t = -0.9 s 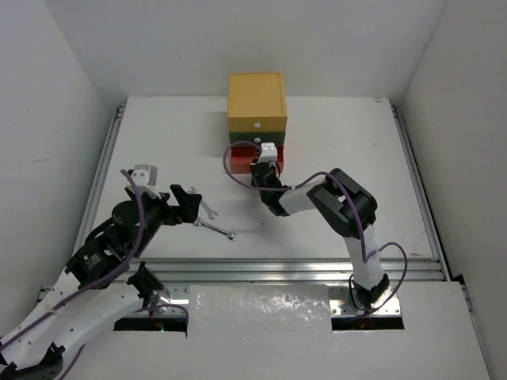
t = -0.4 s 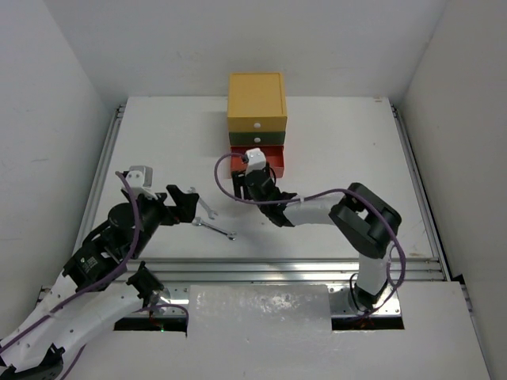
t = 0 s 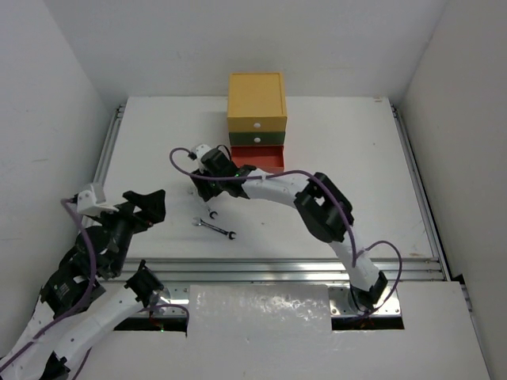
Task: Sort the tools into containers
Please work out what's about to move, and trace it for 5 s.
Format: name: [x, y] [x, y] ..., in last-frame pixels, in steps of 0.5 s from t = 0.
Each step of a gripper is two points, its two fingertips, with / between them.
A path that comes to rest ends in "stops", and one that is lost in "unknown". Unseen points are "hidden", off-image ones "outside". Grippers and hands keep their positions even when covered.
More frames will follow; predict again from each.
short silver wrench: [204, 203] [198, 198] [199, 197] [204, 197] [207, 198] [210, 200] [230, 211] [245, 212] [246, 184] hidden hidden
robot's left gripper: [136, 199]/[162, 190] [126, 202]/[151, 190] [127, 202]/[152, 191] [127, 202]/[151, 191] stops
robot's right gripper: [200, 193]/[211, 185] [195, 199]/[203, 191] [198, 196]/[202, 193] [214, 203]/[219, 197] [203, 197]/[207, 193] [204, 195]/[205, 194] [230, 210]/[231, 209] [237, 207]/[238, 207] [241, 173]/[241, 173] [248, 153]/[251, 145] [206, 197]/[212, 177]

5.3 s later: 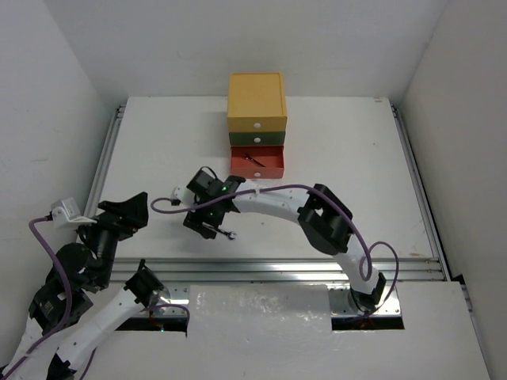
long silver wrench: [215, 228] [213, 231] [229, 203] [244, 174] hidden hidden hidden hidden hidden hidden hidden
red drawer: [257, 161] [257, 161] [257, 161] [257, 161] [257, 161] [257, 161] [257, 161] [257, 155] [257, 150] stops
robot's left gripper: [121, 204]/[144, 193] [121, 204]/[144, 193] [118, 205]/[141, 194] [120, 205]/[142, 194] [123, 203]/[146, 193] [123, 203]/[147, 192] [126, 202]/[150, 192] [127, 201]/[152, 192] [132, 200]/[157, 191] [132, 199]/[158, 190] [130, 195]/[158, 180]
robot's right gripper: [205, 235]/[212, 217] [211, 233]/[213, 228] [220, 231]/[220, 231] [245, 166]/[245, 166] [251, 160]/[253, 145] [263, 179]/[263, 179] [266, 180]/[266, 180] [266, 162]/[266, 162] [261, 152]/[261, 152] [273, 184]/[283, 183] [321, 200]/[350, 197]

